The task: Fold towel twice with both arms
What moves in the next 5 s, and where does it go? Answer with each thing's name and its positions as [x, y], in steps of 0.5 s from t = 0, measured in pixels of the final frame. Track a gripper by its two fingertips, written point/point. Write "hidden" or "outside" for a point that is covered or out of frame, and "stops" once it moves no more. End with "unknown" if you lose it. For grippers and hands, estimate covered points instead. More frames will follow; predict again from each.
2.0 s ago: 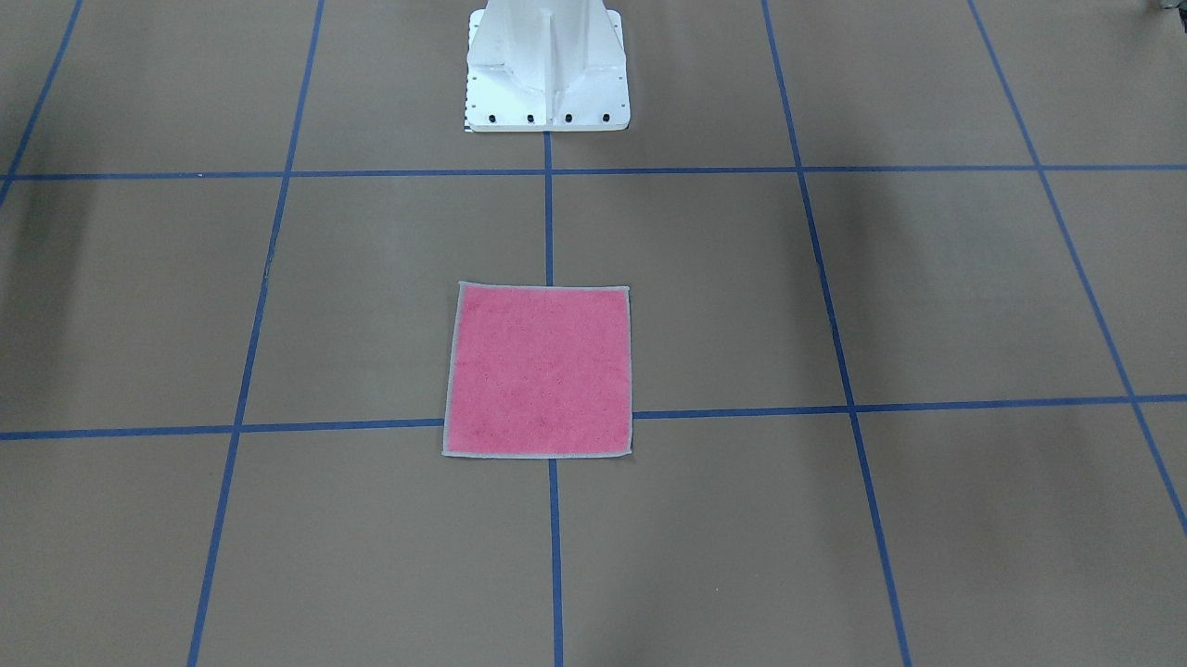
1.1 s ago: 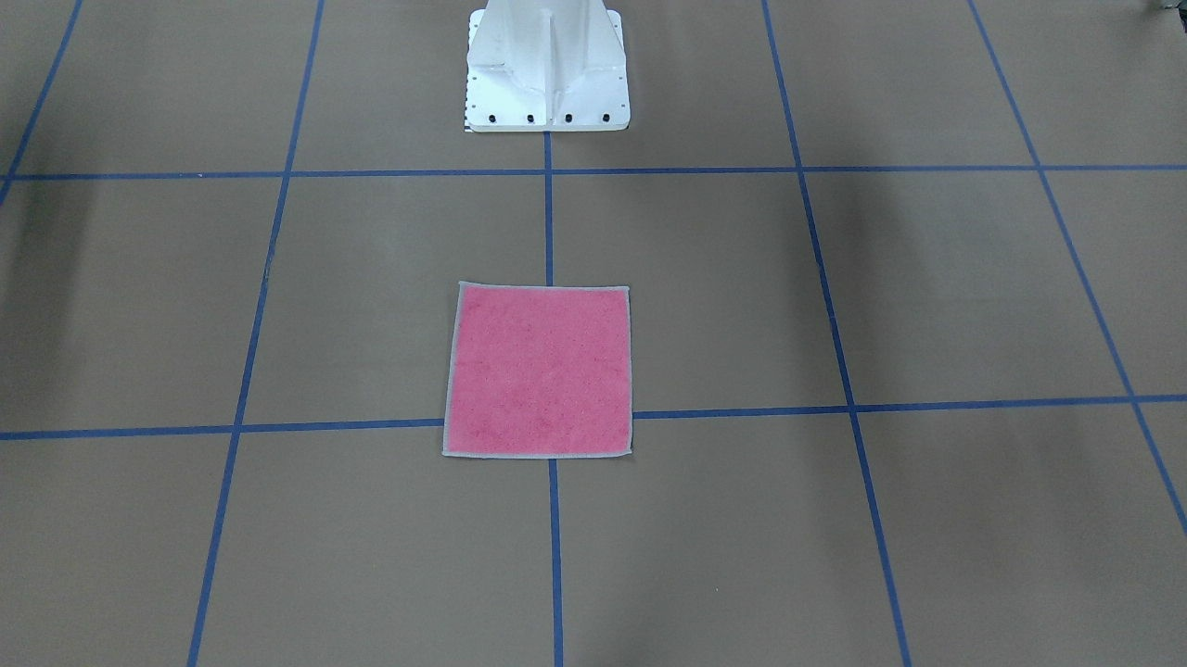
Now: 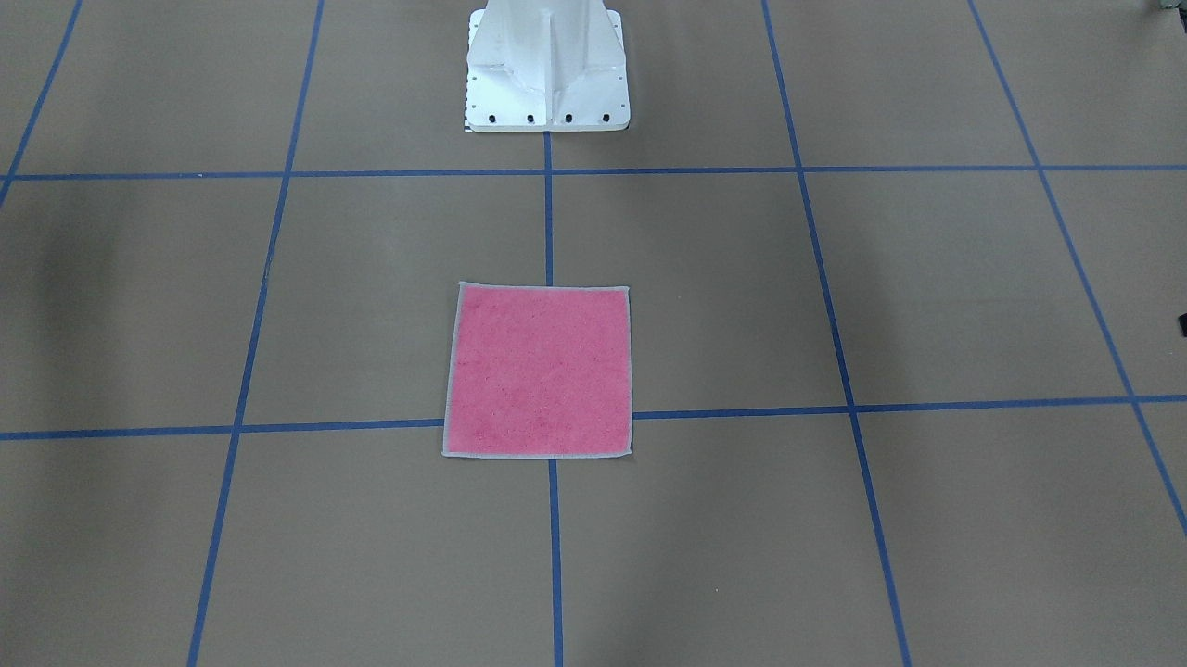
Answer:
robot's left gripper: [1163, 354]/[1079, 344] [939, 379]/[869, 371] [789, 338]/[731, 338] [679, 299]/[625, 303] [637, 279]/[584, 283] [639, 283]/[587, 288] [635, 287]/[588, 293] [626, 294]/[586, 299] [615, 297]/[591, 300] [601, 299]/[601, 299] [601, 300]/[601, 300]
robot's right gripper: outside outside [55, 347]/outside [177, 331]/[111, 347] [259, 346]/[195, 357] [320, 339]/[261, 347] [340, 330]/[282, 338] [344, 327]/[286, 335] [350, 324]/[293, 333] [373, 320]/[316, 328] [444, 308]/[389, 311]

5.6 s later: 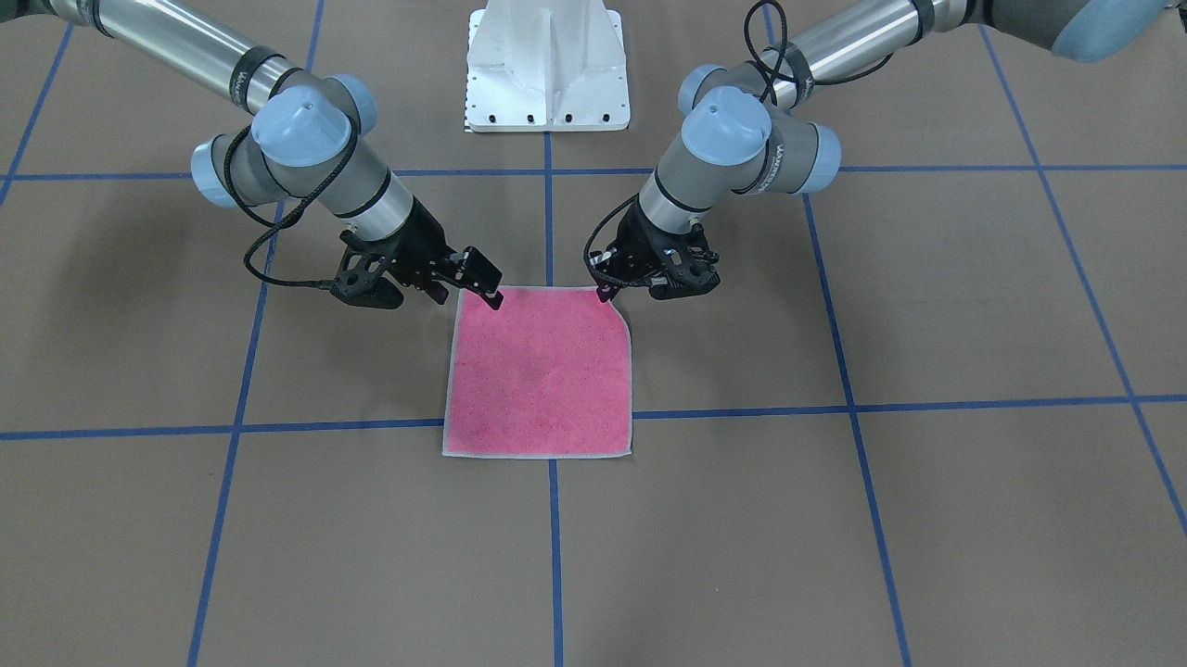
pink and grey towel: [542, 369] [542, 369] [542, 369] [542, 369] [542, 369] [541, 370] [539, 374] [535, 389] [531, 403] [532, 411] [533, 417]
robot's left gripper: [600, 300]/[600, 300] [598, 298]/[598, 298] [599, 298]/[598, 298] [599, 298]/[598, 298] [597, 298]/[597, 298] [594, 296]/[594, 296] [602, 309]/[602, 309] [606, 354]/[606, 354] [612, 379]/[611, 379] [612, 381]/[612, 381] [617, 387]/[616, 387]
robot's right gripper: [499, 308]/[447, 304] [503, 303]/[452, 298] [499, 306]/[450, 301] [495, 308]/[460, 304] [474, 308]/[474, 308] [477, 303]/[477, 303] [465, 317]/[465, 317] [454, 334]/[453, 334] [443, 365]/[442, 365] [450, 402]/[450, 402] [450, 416]/[450, 416]

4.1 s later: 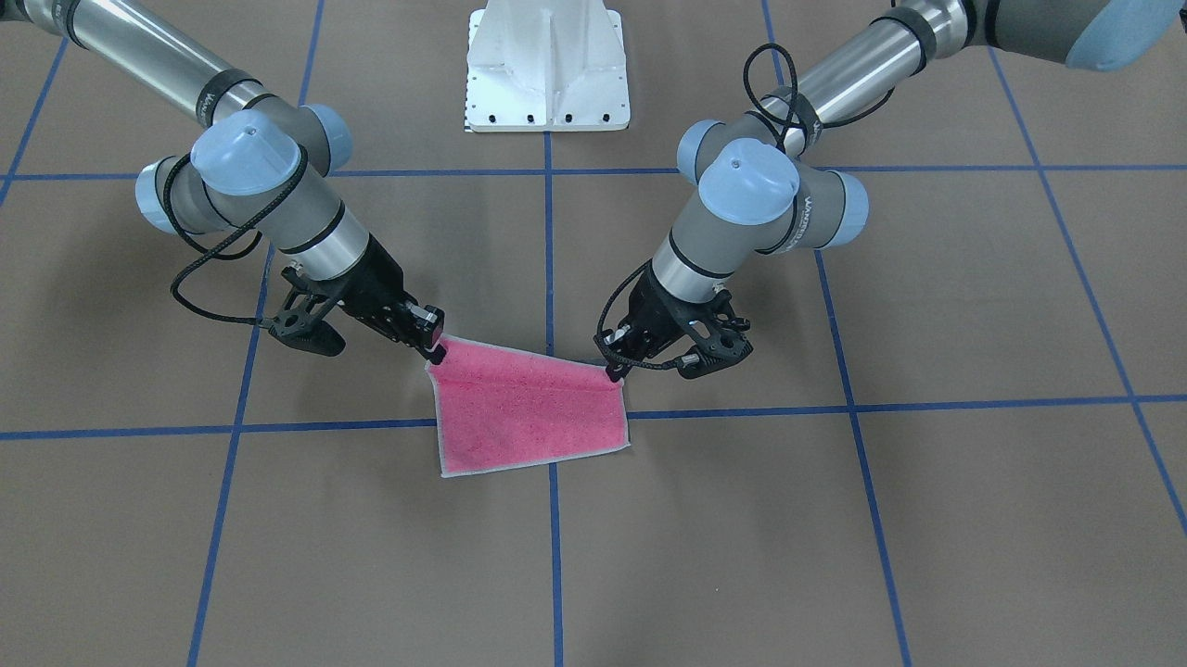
pink and grey towel: [530, 406] [532, 412] [533, 417] [534, 421] stops
robot's left gripper: [612, 380]/[612, 380] [612, 381]/[612, 381] [617, 389]/[617, 389] [615, 399]/[615, 400] [619, 405]/[619, 405] [622, 408]/[622, 408] [623, 405]/[603, 413] [637, 401]/[593, 419] [674, 422]/[630, 444] [789, 440]/[739, 472] [828, 442]/[780, 474]
robot's right gripper: [443, 371]/[443, 371] [450, 406]/[450, 406] [451, 417]/[451, 417] [457, 428]/[456, 427] [459, 429]/[459, 429] [458, 430]/[458, 430] [469, 434]/[445, 427] [480, 434]/[427, 418] [472, 433]/[417, 417] [450, 414]/[390, 409] [443, 401]/[378, 403]

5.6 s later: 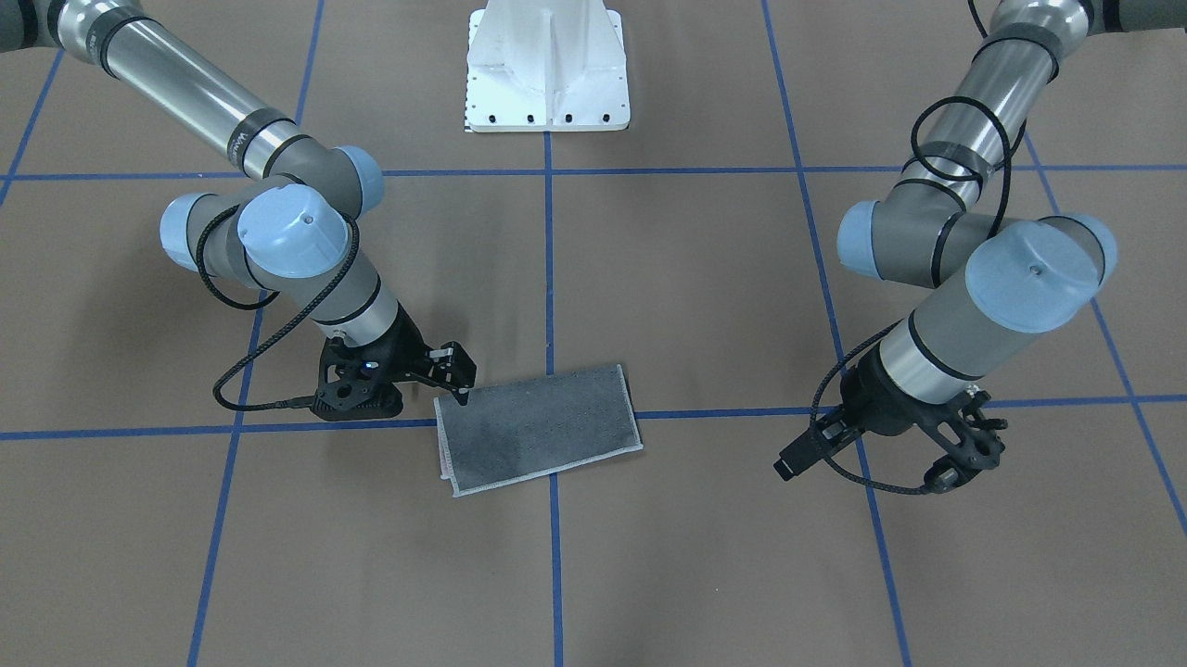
pink and grey towel: [540, 428] [540, 428] [540, 428] [540, 428] [538, 422] [535, 411] [546, 382] [563, 342] [580, 318] [597, 293] [606, 280]
robot's right gripper: [466, 403]/[402, 408] [469, 410]/[416, 414] [469, 419]/[426, 422] [458, 423]/[444, 424] [454, 417]/[454, 417] [454, 393]/[454, 393] [491, 325]/[491, 325] [557, 261]/[557, 261] [624, 209]/[623, 209] [645, 207]/[612, 220] [606, 273]/[540, 291]

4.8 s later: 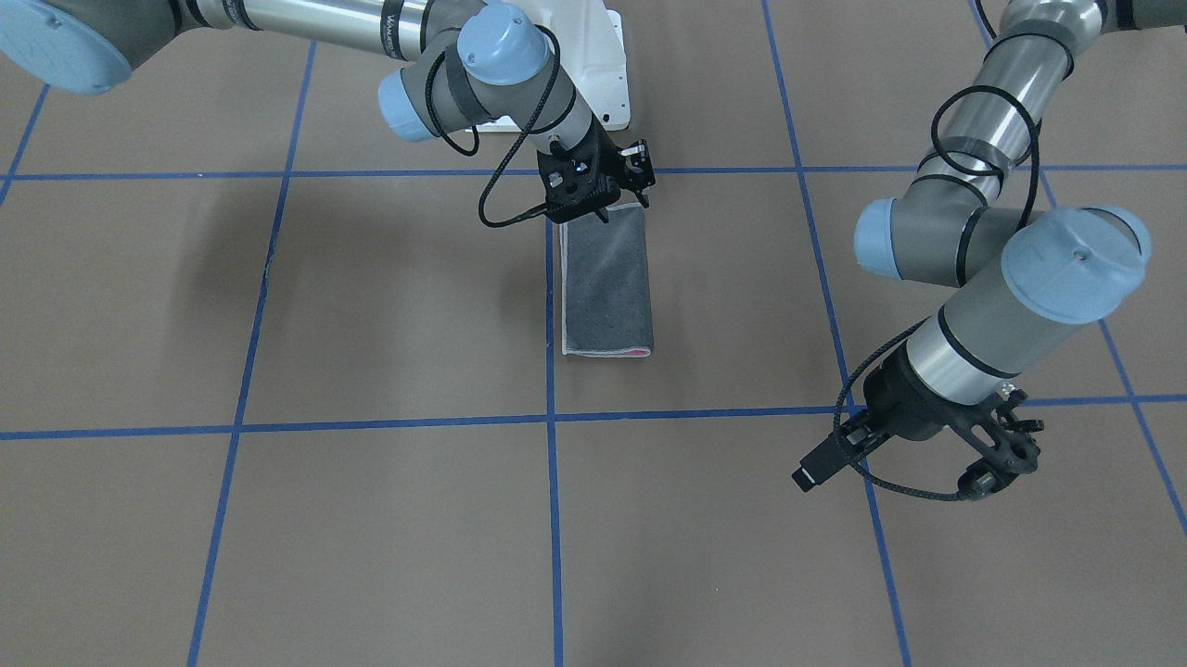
robot's left gripper: [846, 448]/[798, 480] [823, 377]/[779, 404] [731, 263]/[690, 279] [657, 213]/[615, 224] [649, 207]/[606, 218] [649, 210]/[608, 221] [640, 212]/[607, 221] [634, 212]/[607, 219] [617, 213]/[612, 215] [600, 201]/[599, 201] [593, 224]/[592, 224]
robot's right gripper: [640, 233]/[583, 253] [527, 333]/[455, 347] [380, 388]/[305, 400] [342, 395]/[268, 405] [338, 396]/[264, 406] [338, 397]/[264, 406] [335, 398]/[261, 408] [332, 401]/[258, 409] stops

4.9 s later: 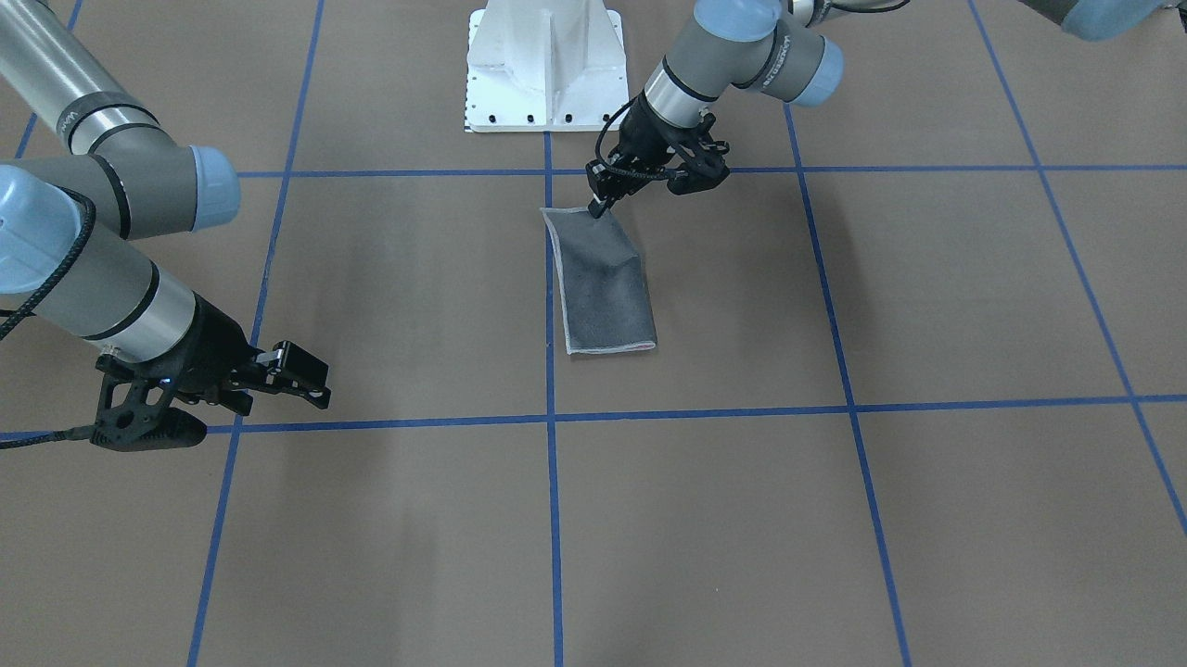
pink and grey towel: [603, 280] [606, 295] [610, 310] [612, 321] [613, 325] stops
robot's left gripper: [593, 216]/[592, 216] [609, 276]/[608, 277] [625, 306]/[625, 306] [628, 322]/[627, 322] [628, 340]/[628, 340] [642, 340]/[620, 352] [643, 339]/[602, 361] [657, 362]/[617, 386] [657, 378]/[618, 404] [669, 387]/[630, 414] [782, 422]/[740, 451]
robot's right gripper: [329, 405]/[254, 413] [328, 411]/[254, 418] [327, 416]/[253, 422] [325, 418]/[251, 424] [325, 420]/[251, 426] [325, 422]/[251, 428] [320, 426]/[246, 432] [321, 428]/[247, 434] [320, 430]/[246, 435] [316, 435]/[241, 441] [246, 461]/[164, 470]

